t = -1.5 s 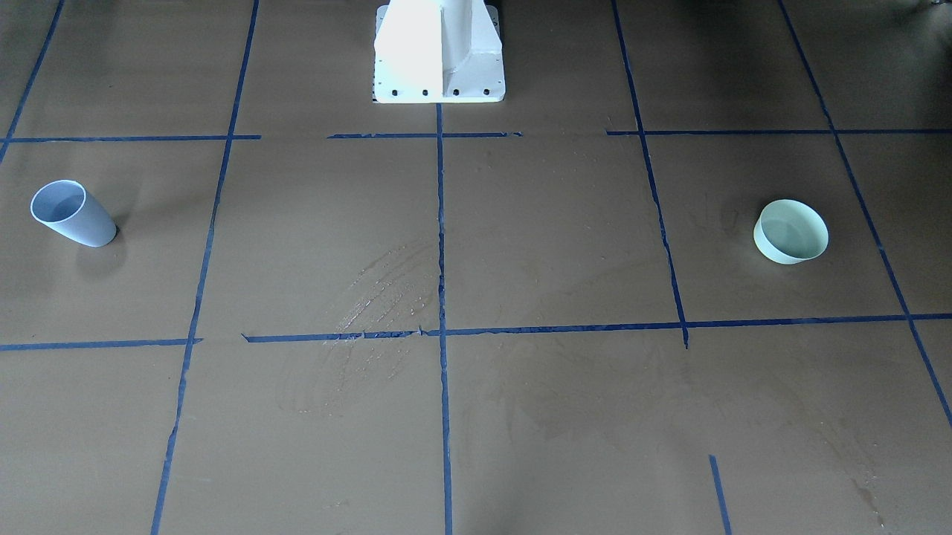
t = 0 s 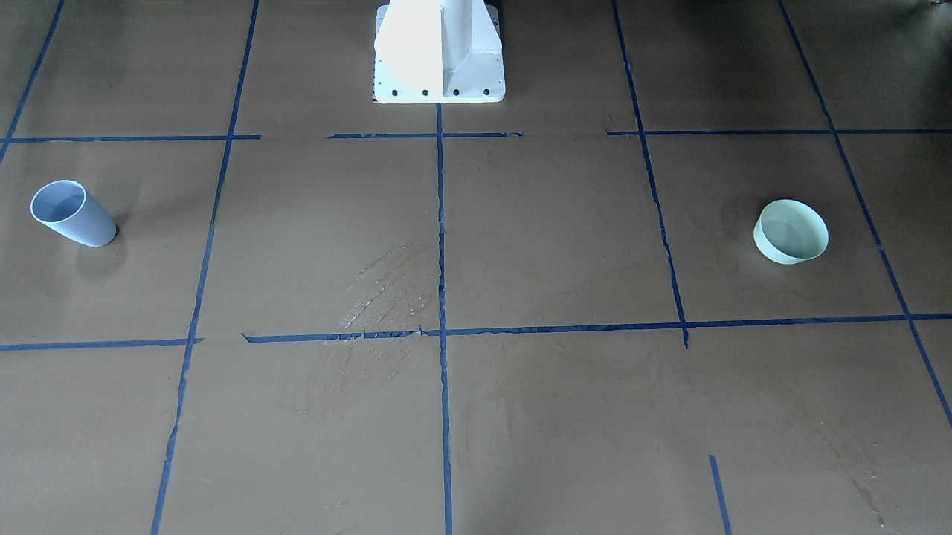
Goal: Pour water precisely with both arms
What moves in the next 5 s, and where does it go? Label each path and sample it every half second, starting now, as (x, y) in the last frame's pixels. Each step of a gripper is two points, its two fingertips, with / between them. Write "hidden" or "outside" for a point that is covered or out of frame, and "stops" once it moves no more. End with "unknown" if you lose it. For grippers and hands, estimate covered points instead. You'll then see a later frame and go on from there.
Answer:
pale green bowl: (791, 232) (791, 232) (791, 232) (791, 232) (789, 232) (788, 232) (755, 246) (707, 268) (573, 279) (521, 274) (472, 268)
robot's left gripper: outside outside (944, 194)/(896, 194) (875, 213)/(833, 214) (843, 217)/(803, 219) (819, 226)/(802, 227) (793, 237)/(792, 237) (734, 265)/(734, 265) (604, 278)/(603, 278) (501, 256)/(499, 256) (468, 258)/(465, 258)

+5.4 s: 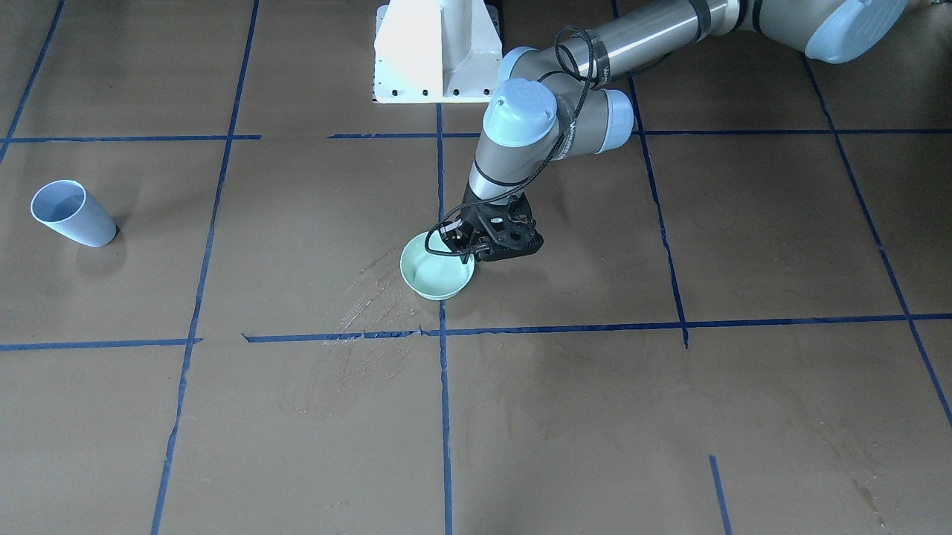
robot's left gripper: (470, 260)/(464, 261) (509, 252)/(469, 259) (637, 241)/(587, 242) (857, 241)/(795, 233) outside outside stops
robot's right gripper: outside outside outside outside outside (21, 174)/outside (61, 155)/outside (50, 142)/outside (62, 163)/(4, 171) (85, 174)/(27, 181) (90, 183)/(33, 188)

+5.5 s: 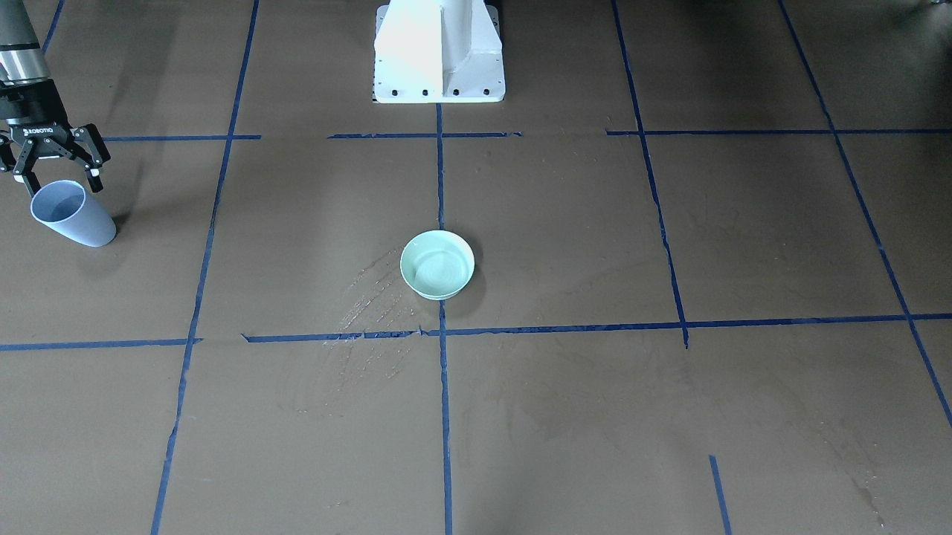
light blue cup: (73, 213) (73, 213) (73, 213) (72, 213) (70, 214) (68, 215) (81, 216) (95, 217) (129, 215) (184, 214) (262, 220)
robot's right gripper: (97, 192)/(41, 196) (104, 206)/(48, 210) (109, 214)/(52, 218) (107, 217)/(50, 220) (107, 219)/(50, 222) (102, 222)/(54, 225) (102, 222)/(54, 224) (117, 221)/(67, 225) (160, 223)/(110, 229) (224, 223)/(173, 228) (310, 231)/(258, 233)

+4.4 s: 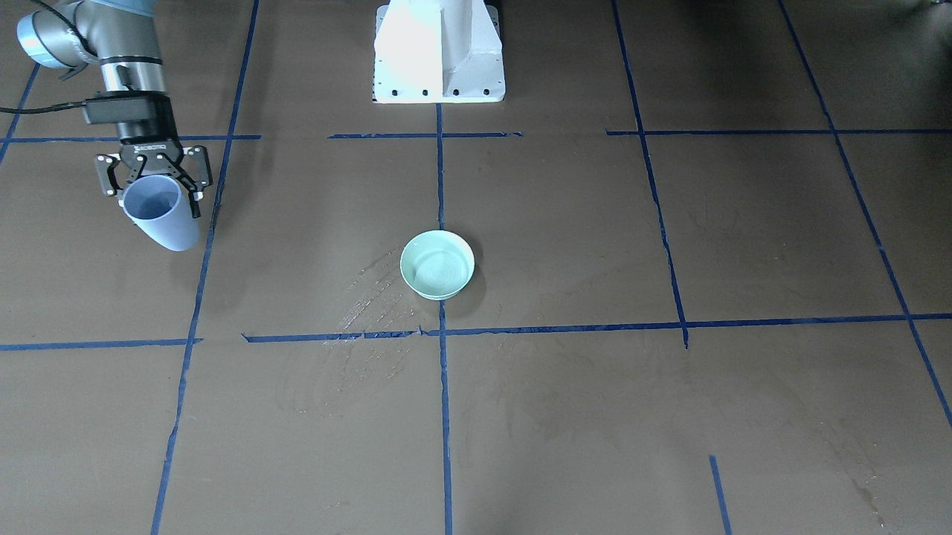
light blue cup: (161, 213) (239, 218) (318, 224) (346, 238) (365, 246) (375, 249) (376, 246) (377, 244) (377, 242) (382, 240) (395, 238)
robot's right gripper: (199, 219)/(147, 225) (287, 230)/(235, 233) (341, 234)/(292, 232) (360, 243)/(316, 239) (380, 253)/(343, 250) (388, 258)/(356, 256) (384, 255)/(356, 251) (384, 250)/(360, 244) (385, 249)/(361, 243) (387, 248)/(363, 243) (402, 245)/(375, 239)

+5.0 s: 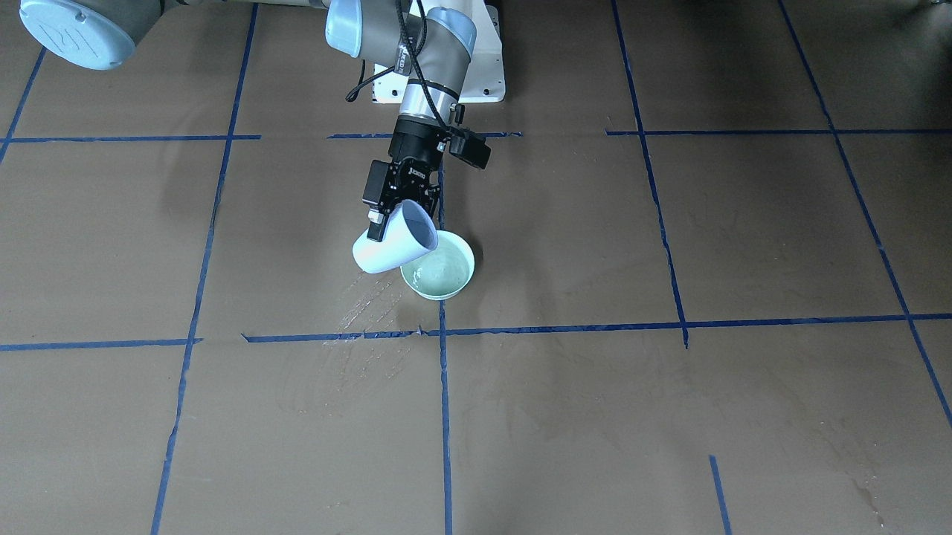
light blue cup: (396, 238) (360, 239) (325, 240) (269, 243) (171, 250) (123, 256) (76, 263) (42, 267) stops
robot's right gripper: (403, 245)/(376, 240) (412, 247)/(373, 244) (374, 246)/(322, 245) (308, 253)/(249, 253) (217, 259)/(157, 261) (132, 256)/(73, 259) (97, 274)/(43, 278) (79, 274)/(26, 277) stops

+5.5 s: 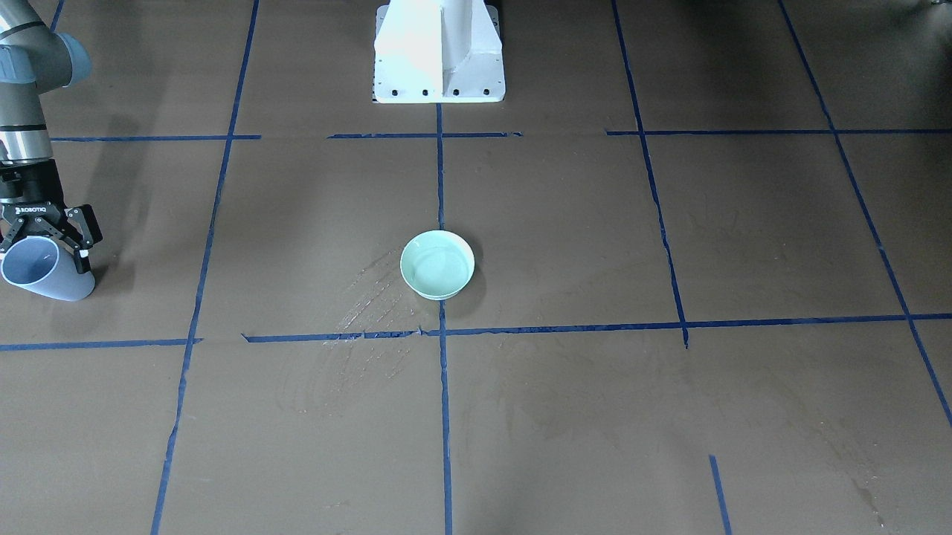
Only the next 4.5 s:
robot's left gripper: outside outside outside outside outside outside (924, 205)/(863, 201) (711, 228)/(653, 225) (568, 237)/(512, 236) (519, 249)/(467, 254)
robot's right gripper: (85, 272)/(25, 275) (81, 273)/(20, 276) (69, 259)/(6, 263) (66, 245)/(0, 251) (40, 251)/outside outside outside outside outside outside

